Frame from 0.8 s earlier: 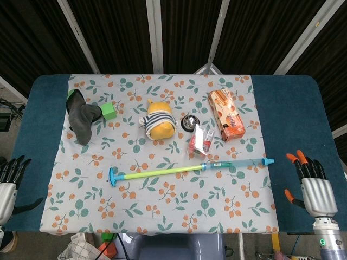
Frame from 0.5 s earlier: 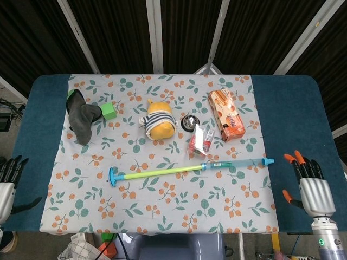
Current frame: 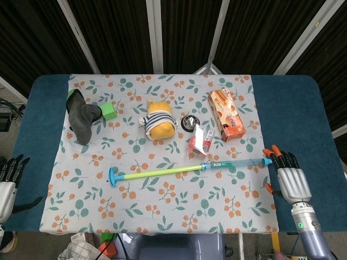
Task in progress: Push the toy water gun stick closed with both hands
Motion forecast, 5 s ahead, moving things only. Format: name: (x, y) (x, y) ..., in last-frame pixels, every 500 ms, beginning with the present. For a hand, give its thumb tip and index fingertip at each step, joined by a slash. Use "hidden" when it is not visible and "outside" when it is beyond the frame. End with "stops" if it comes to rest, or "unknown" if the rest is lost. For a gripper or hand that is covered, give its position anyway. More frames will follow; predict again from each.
left robot hand: (42, 197)/(30, 158) (42, 196)/(30, 158) (43, 196)/(31, 158) (43, 196)/(30, 158) (44, 196)/(31, 158) (53, 193)/(44, 155) (84, 184)/(79, 158) (109, 178)/(107, 161) (119, 178)/(118, 164) (121, 177)/(120, 167) (121, 177)/(120, 167)
right robot hand: (266, 184)/(264, 150) (259, 174)/(256, 145) (262, 172)/(259, 157) (266, 174)/(264, 164) (267, 175)/(266, 165) stops

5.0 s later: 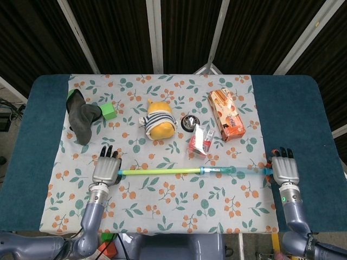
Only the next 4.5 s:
green and blue water gun stick: (192, 171) (192, 171) (191, 172) (188, 172) (184, 171) (182, 172) (186, 174) (188, 176) stops
left robot hand: (121, 177)/(120, 167) (122, 177)/(121, 167) (123, 177)/(122, 168) (124, 176)/(122, 168) (127, 175)/(125, 167) (135, 176)/(132, 169) (143, 177)/(141, 171) (145, 181)/(144, 165) (139, 185)/(140, 150) (120, 185)/(121, 148)
right robot hand: (268, 177)/(267, 167) (268, 177)/(267, 167) (264, 177)/(263, 167) (259, 178)/(258, 167) (246, 176)/(245, 166) (235, 178)/(234, 167) (231, 180)/(230, 169) (232, 181)/(230, 162) (239, 181)/(236, 147) (254, 179)/(253, 145)

